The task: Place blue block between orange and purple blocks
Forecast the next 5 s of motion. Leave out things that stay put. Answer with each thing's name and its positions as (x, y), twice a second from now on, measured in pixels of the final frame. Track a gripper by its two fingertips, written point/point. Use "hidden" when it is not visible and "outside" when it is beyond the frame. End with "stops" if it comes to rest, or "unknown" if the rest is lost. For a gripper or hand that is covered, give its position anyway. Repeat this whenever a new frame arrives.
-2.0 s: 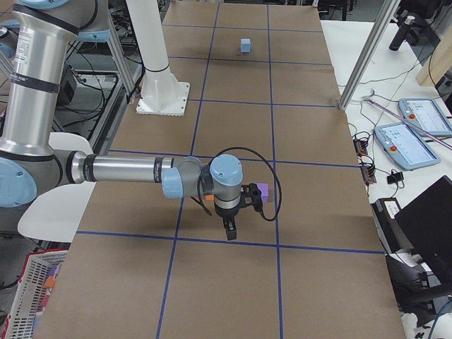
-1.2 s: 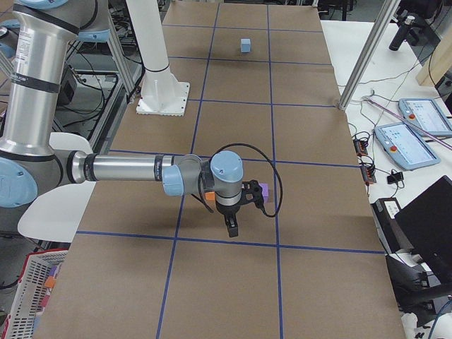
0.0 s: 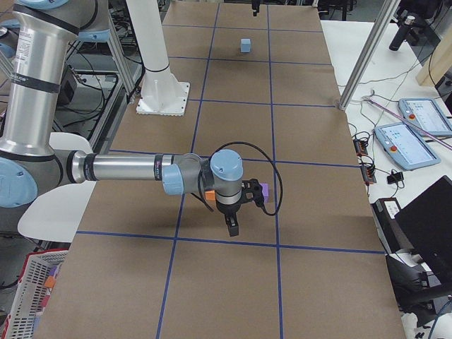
light blue block: (245, 45) (245, 45) (245, 45) (245, 45) (246, 45) (247, 54) (249, 66) (250, 83) (251, 96) (253, 100) hidden
robot's left gripper: (257, 13)/(254, 17) (252, 29)/(251, 35) (245, 38)/(245, 44) (244, 41)/(243, 48) (244, 43)/(244, 48) (251, 46)/(250, 50) (252, 57)/(252, 63) (247, 85)/(247, 92) (252, 95)/(252, 101) (252, 96)/(251, 104) (259, 83)/(258, 93)
robot's right gripper: (227, 210)/(232, 232) (227, 210)/(233, 232) (227, 210)/(233, 233) (227, 211)/(233, 233) (227, 211)/(233, 233) (227, 210)/(232, 233) (227, 210)/(233, 233) (227, 210)/(233, 233) (227, 210)/(233, 232) (227, 209)/(233, 232) (233, 199)/(241, 220)

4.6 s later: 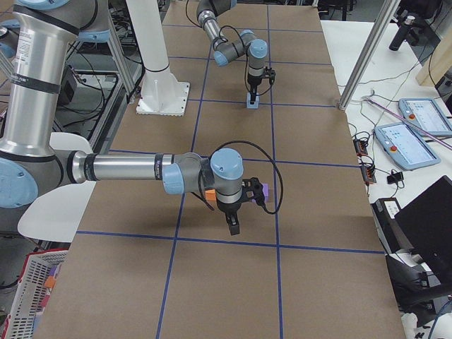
light blue block: (253, 100) hidden hidden hidden (253, 100) (253, 100) (253, 100) (253, 100) (253, 100) (257, 106) (262, 114)
robot's left gripper: (252, 94)/(252, 104) (263, 76)/(263, 86) (280, 42)/(280, 51) (280, 23)/(280, 32) (274, 6)/(270, 14) outside outside outside stops
robot's right gripper: (227, 208)/(233, 231) (239, 192)/(248, 213) (252, 173)/(264, 192) (268, 140)/(279, 159) (270, 103)/(277, 120) (262, 83)/(265, 96) (256, 83)/(258, 94) (253, 91)/(254, 101) (249, 96)/(251, 105) (252, 97)/(253, 103) (259, 102)/(261, 109)

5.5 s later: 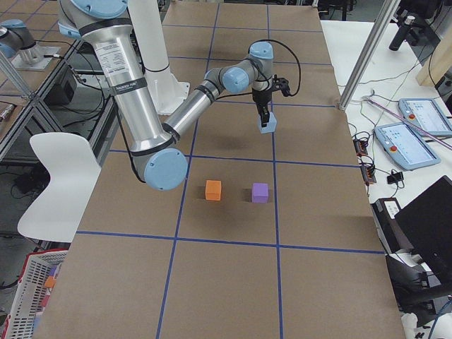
light blue block: (267, 122) (253, 166) (245, 180) (240, 185) (238, 187) (235, 189) (234, 189) (234, 189) hidden hidden hidden
robot's right gripper: (261, 119)/(264, 127) (249, 160)/(251, 169) (242, 175)/(241, 186) (236, 179)/(234, 190) (232, 183)/(231, 193) (232, 178)/(230, 194) (236, 174)/(235, 192) (241, 190)/(243, 211) (231, 210)/(235, 234) (224, 219)/(228, 243) (229, 218)/(234, 242)

